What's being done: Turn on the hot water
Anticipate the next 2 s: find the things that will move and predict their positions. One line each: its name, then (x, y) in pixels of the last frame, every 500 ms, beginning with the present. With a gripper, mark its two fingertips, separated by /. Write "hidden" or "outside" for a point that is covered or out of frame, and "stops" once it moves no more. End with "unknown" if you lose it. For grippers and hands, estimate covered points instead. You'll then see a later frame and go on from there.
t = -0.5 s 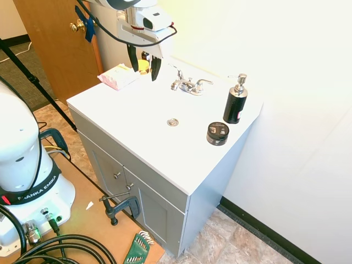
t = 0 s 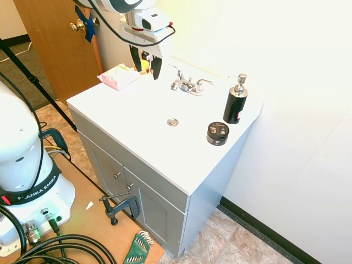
robot gripper with black fingers: (139, 71)/(155, 80) (165, 57)/(175, 64) (174, 58)/(184, 65) (172, 68)/(181, 76) (169, 71)/(177, 81)

